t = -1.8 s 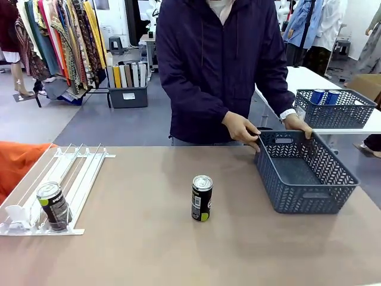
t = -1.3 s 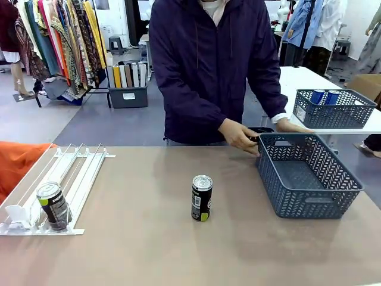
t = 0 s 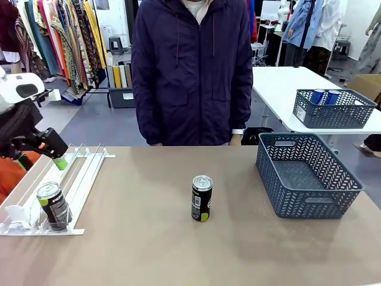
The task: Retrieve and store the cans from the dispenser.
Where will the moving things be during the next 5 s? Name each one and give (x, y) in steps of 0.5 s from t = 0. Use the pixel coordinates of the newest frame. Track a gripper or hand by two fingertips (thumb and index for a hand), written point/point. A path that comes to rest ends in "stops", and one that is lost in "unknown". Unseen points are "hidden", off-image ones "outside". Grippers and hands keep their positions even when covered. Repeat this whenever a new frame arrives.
black and green soda can: (202, 198) (202, 198) (202, 198) (242, 170) (283, 141) (292, 149) (293, 153) stops
black and green soda can: (54, 206) (54, 206) (54, 206) (54, 206) (54, 206) (54, 205) (41, 188) (32, 167) (34, 158) (90, 160) (163, 181)
human hand on the left: (161, 150)/(157, 160) (187, 149)/(183, 157) (213, 148)/(209, 153) (244, 136)/(249, 137) (275, 123)/(289, 122) (293, 137)/(310, 140) (254, 129)/(262, 133) (210, 133)/(208, 140) (194, 148)/(189, 158) (185, 149)/(180, 159) (167, 149)/(163, 159)
human hand on the right: (231, 147)/(235, 154) (240, 146)/(244, 153) (248, 145)/(253, 151) outside outside outside outside outside (269, 145)/(273, 152) (259, 146)/(264, 153) (239, 148)/(243, 156)
robot's left gripper: (63, 168)/(32, 167) (59, 172)/(27, 171) (65, 195)/(33, 196) (72, 203)/(40, 204) (69, 204)/(43, 205) (66, 204)/(45, 205) (56, 194)/(34, 193) (36, 153)/(12, 154) (39, 154)/(16, 155) (87, 154)/(67, 154) (192, 183)/(175, 177)

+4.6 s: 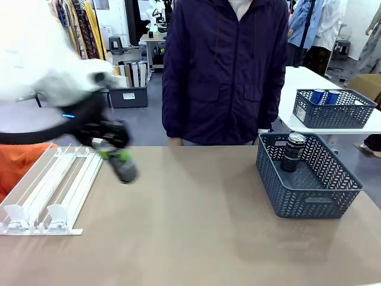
black and green soda can: (115, 160) (175, 186) (184, 195) (183, 197) (188, 194) (194, 189) (204, 182) (230, 170) (257, 158) (273, 151) (273, 151)
human hand on the left: (180, 148)/(176, 159) (164, 149)/(159, 159) (156, 151)/(152, 161) (160, 149)/(155, 159) (172, 156)/(172, 163) (185, 165)/(192, 169) (197, 169)/(209, 169) (212, 150)/(219, 152) (226, 132)/(229, 135) (229, 125)/(229, 130) (218, 135)/(216, 141)
human hand on the right: (255, 145)/(260, 153) (235, 149)/(239, 157) (231, 147)/(234, 156) (232, 148)/(235, 156) (236, 147)/(240, 155) (241, 145)/(245, 152) (246, 144)/(251, 150) (253, 144)/(258, 151) (260, 145)/(264, 152) (265, 145)/(270, 152) (268, 143)/(272, 150)
robot's left gripper: (114, 156)/(95, 155) (195, 188)/(178, 182) (192, 198)/(175, 191) (196, 192)/(173, 182) (181, 157)/(155, 154) (70, 123)/(66, 144) (10, 131)/(21, 157) (6, 129)/(19, 155) stops

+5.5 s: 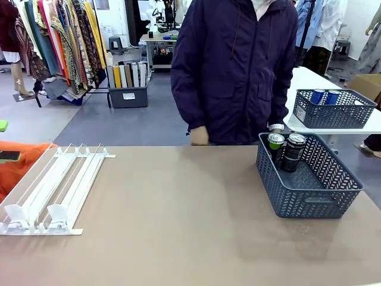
dark gray plastic basket: (307, 175) (301, 170) (294, 164) (310, 117) (319, 75) (312, 71) (310, 91) stops
black and green soda can: (293, 153) (285, 148) (277, 143) (286, 106) (293, 72) (291, 69) (292, 88) stops
black and green soda can: (273, 151) (267, 148) (260, 145) (276, 109) (292, 76) (297, 74) (298, 93) stops
human hand on the left: (207, 145)/(202, 153) (226, 138)/(226, 152) (245, 131)/(249, 151) (275, 98)/(282, 113) (299, 68)/(306, 77) (303, 65)/(308, 72) (299, 81)/(302, 87) (251, 122)/(249, 130) (163, 148)/(158, 158) (158, 150)/(154, 160) (156, 151)/(151, 161)
human hand on the right: (270, 141)/(275, 148) (277, 134)/(281, 136) (284, 128)/(287, 124) (285, 91)/(289, 88) (283, 59)/(287, 58) (280, 51)/(283, 51) outside (257, 113)/(261, 117) (227, 143)/(231, 149) (226, 146)/(230, 154) (226, 147)/(230, 155)

